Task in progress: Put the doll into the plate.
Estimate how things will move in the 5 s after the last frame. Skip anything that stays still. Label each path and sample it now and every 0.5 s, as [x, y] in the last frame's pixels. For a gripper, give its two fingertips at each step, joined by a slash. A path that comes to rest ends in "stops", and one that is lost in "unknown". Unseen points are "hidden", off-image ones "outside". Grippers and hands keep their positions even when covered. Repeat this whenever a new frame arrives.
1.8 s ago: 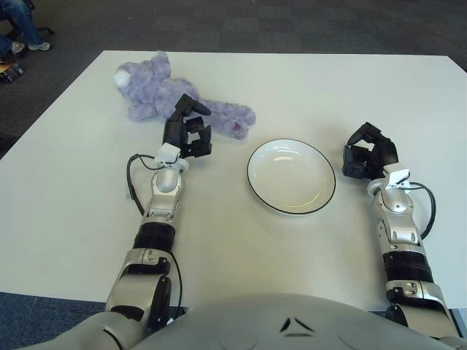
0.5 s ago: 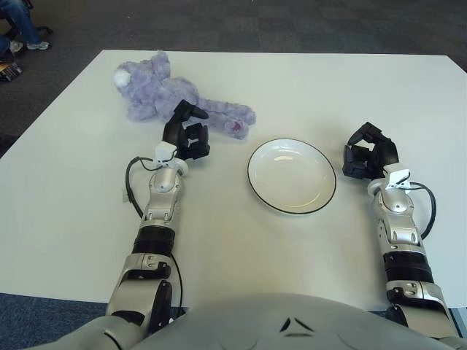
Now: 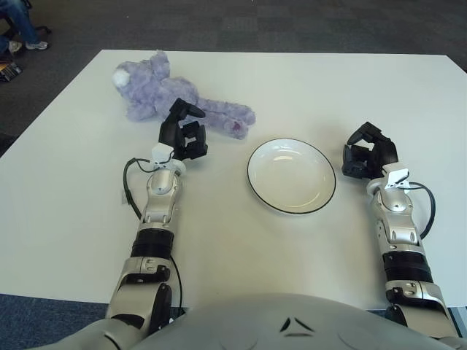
left gripper: [203, 125]/[205, 116] [187, 122]/[183, 106] [190, 127]/[181, 102] [191, 131]/[177, 91] [189, 134]/[172, 77] [187, 138]/[172, 72] [183, 135]/[171, 64] [180, 132]/[174, 62] [177, 130]/[177, 61] [174, 126]/[181, 59] [174, 125]/[184, 59]

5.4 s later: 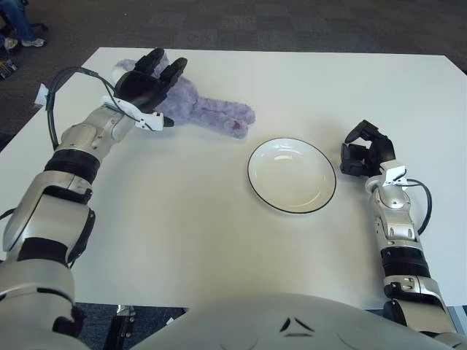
left gripper: [174, 123]/[186, 59] [174, 125]/[188, 64] [174, 126]/[189, 68] [173, 129]/[190, 74] [171, 130]/[192, 77] [170, 128]/[194, 78] [175, 129]/[196, 81] [180, 130]/[196, 86] [183, 130]/[194, 91] stops

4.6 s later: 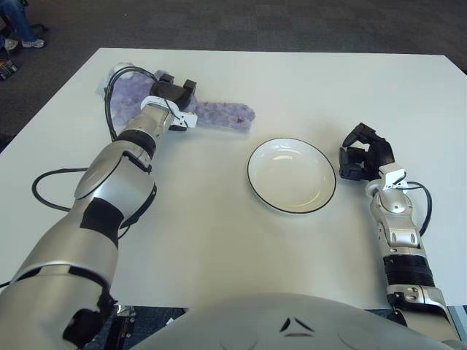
purple plush doll: [175, 102] [175, 102] [174, 103] [173, 103] [170, 102] [169, 96] [174, 85] [182, 77] [190, 70] [198, 62] [203, 55]
left gripper: [185, 129]/[193, 91] [185, 128]/[194, 91] [183, 127]/[192, 92] [181, 125]/[191, 92] [179, 121]/[188, 90] [179, 113]/[189, 84] [182, 104]/[196, 74] [189, 99]/[205, 67] [196, 93]/[215, 59] [202, 86]/[222, 50] [204, 77]/[225, 38]

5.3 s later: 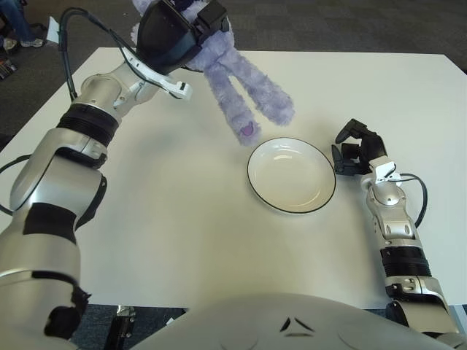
purple plush doll: [207, 51] [216, 56] [228, 65] [242, 92] [253, 116] [264, 127] [275, 136] [286, 144] [288, 145] [290, 146] [292, 148]
left gripper: [205, 71]/[227, 31] [209, 79]/[234, 39] [217, 86]/[244, 44] [222, 109]/[257, 70] [229, 127]/[270, 93] [239, 135]/[282, 104] [249, 142]/[293, 111] [260, 148]/[304, 118] [263, 151]/[307, 122] [266, 153]/[309, 125] [269, 156]/[311, 129]

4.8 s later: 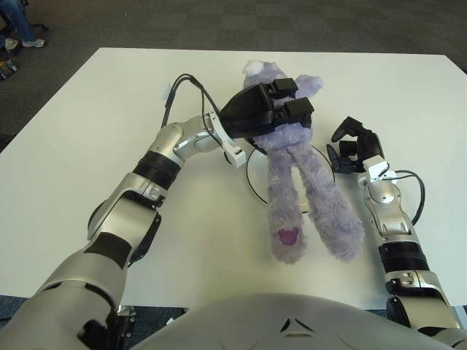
purple plush doll: [291, 147] [293, 149] [293, 152] [295, 155] [301, 162] [304, 163] [307, 164] [303, 173] [301, 176] stops
left gripper: [268, 155]/[310, 128] [269, 157]/[312, 131] [270, 159]/[313, 135] [272, 163]/[315, 136] [279, 174]/[316, 137] [280, 176]/[323, 139] [280, 178]/[331, 136] [277, 179]/[335, 131] [275, 181]/[339, 127] [274, 182]/[344, 123] [259, 156]/[312, 93]

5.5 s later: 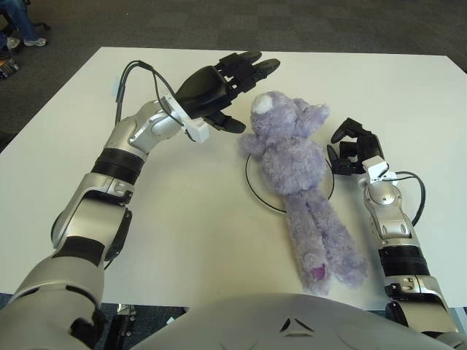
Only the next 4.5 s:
left gripper: [244, 130]/[279, 63] [234, 117]/[260, 63] [225, 104]/[241, 63] [215, 91]/[221, 63] [215, 114]/[216, 83] [211, 115]/[213, 95] [207, 110]/[211, 105] [205, 114]/[210, 110] [201, 115]/[205, 111] [200, 116]/[205, 111]
right gripper: [328, 145]/[332, 142] [328, 145]/[332, 142] [328, 145]/[332, 142] [328, 145]/[331, 142] [328, 145]/[331, 142] [329, 145]/[332, 142] [329, 146]/[332, 142] [333, 147]/[336, 144] [340, 147]/[344, 144] [356, 144]/[360, 142]

